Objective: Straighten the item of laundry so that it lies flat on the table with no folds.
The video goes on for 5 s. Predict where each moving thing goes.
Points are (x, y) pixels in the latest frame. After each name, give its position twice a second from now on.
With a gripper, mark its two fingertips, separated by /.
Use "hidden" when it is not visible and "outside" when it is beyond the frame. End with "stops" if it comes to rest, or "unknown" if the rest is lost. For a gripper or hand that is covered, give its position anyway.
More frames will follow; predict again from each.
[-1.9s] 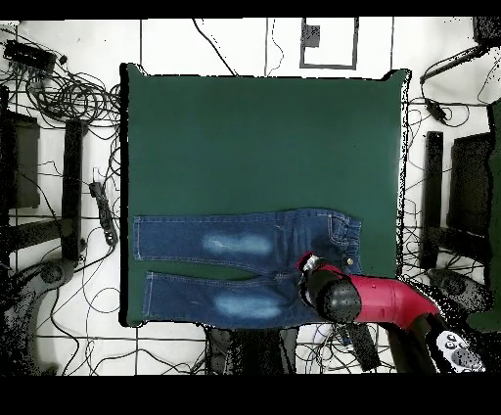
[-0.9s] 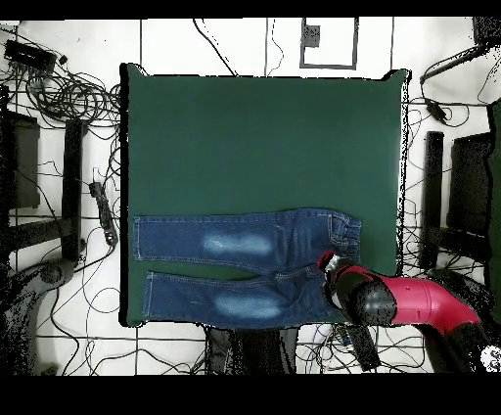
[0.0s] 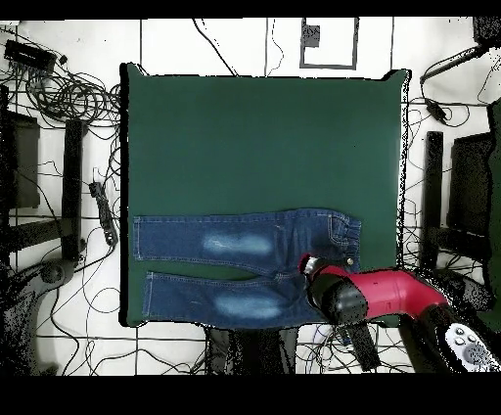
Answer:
gripper: (327, 258)/(327, 258) (300, 259)/(300, 259) (295, 263)/(295, 263) (296, 262)/(296, 262) (298, 263)/(298, 263) (327, 266)/(327, 266) (358, 265)/(358, 265) (359, 262)/(359, 262) (349, 258)/(349, 258) (342, 258)/(342, 258) (324, 255)/(324, 255)

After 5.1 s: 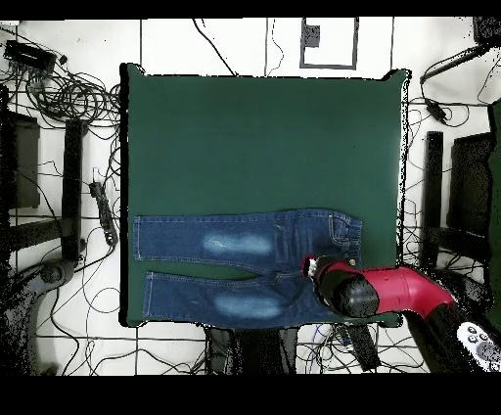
gripper: (313, 258)/(313, 258) (307, 259)/(307, 259) (307, 258)/(307, 258) (314, 257)/(314, 257) (347, 259)/(347, 259) (383, 262)/(383, 262) (369, 257)/(369, 257) (351, 260)/(351, 260) (351, 272)/(351, 272) (340, 277)/(340, 277) (327, 290)/(327, 290)

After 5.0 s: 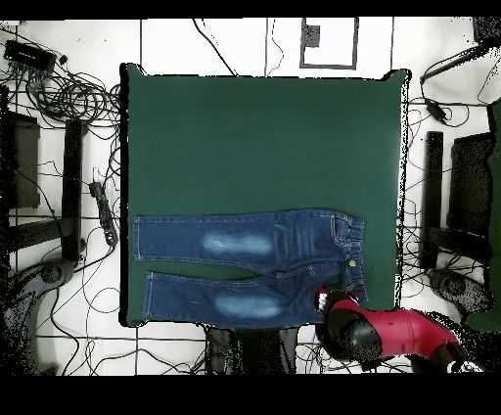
gripper: (328, 289)/(328, 289) (316, 296)/(316, 296) (303, 294)/(303, 294) (300, 293)/(300, 293) (300, 293)/(300, 293) (303, 293)/(303, 293) (319, 292)/(319, 292) (344, 285)/(344, 285) (340, 277)/(340, 277) (294, 265)/(294, 265) (286, 267)/(286, 267)

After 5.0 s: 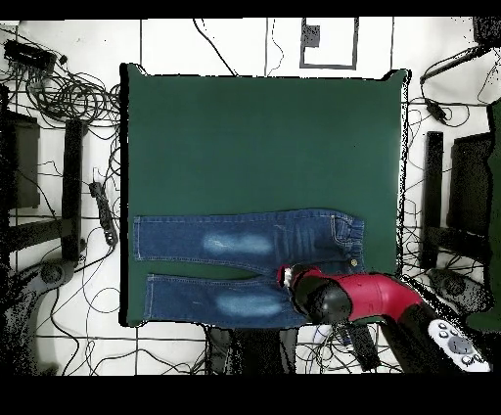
gripper: (293, 267)/(293, 267) (305, 264)/(305, 264) (284, 260)/(284, 260) (284, 258)/(284, 258) (304, 255)/(304, 255) (316, 254)/(316, 254) (310, 264)/(310, 264) (310, 263)/(310, 263) (311, 263)/(311, 263) (323, 257)/(323, 257) (334, 254)/(334, 254)

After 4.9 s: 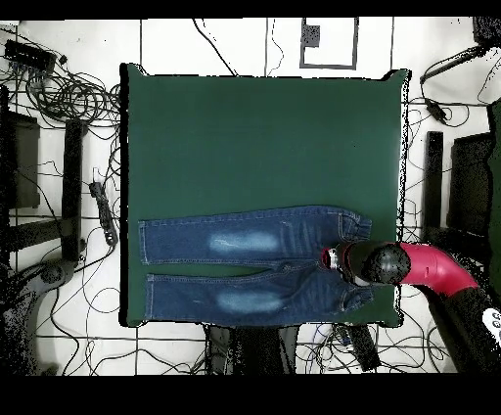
gripper: (330, 255)/(330, 255) (347, 253)/(347, 253) (369, 253)/(369, 253) (374, 253)/(374, 253) (355, 257)/(355, 257) (357, 270)/(357, 270) (360, 281)/(360, 281) (355, 284)/(355, 284) (350, 297)/(350, 297) (333, 299)/(333, 299) (333, 299)/(333, 299)

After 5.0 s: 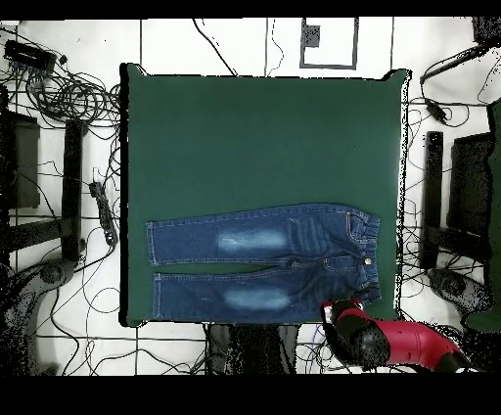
gripper: (333, 299)/(333, 299) (333, 299)/(333, 299) (344, 303)/(344, 303) (377, 310)/(377, 310) (389, 312)/(389, 312) (347, 300)/(347, 300) (315, 290)/(315, 290) (300, 297)/(300, 297) (294, 301)/(294, 301) (297, 298)/(297, 298) (298, 306)/(298, 306)

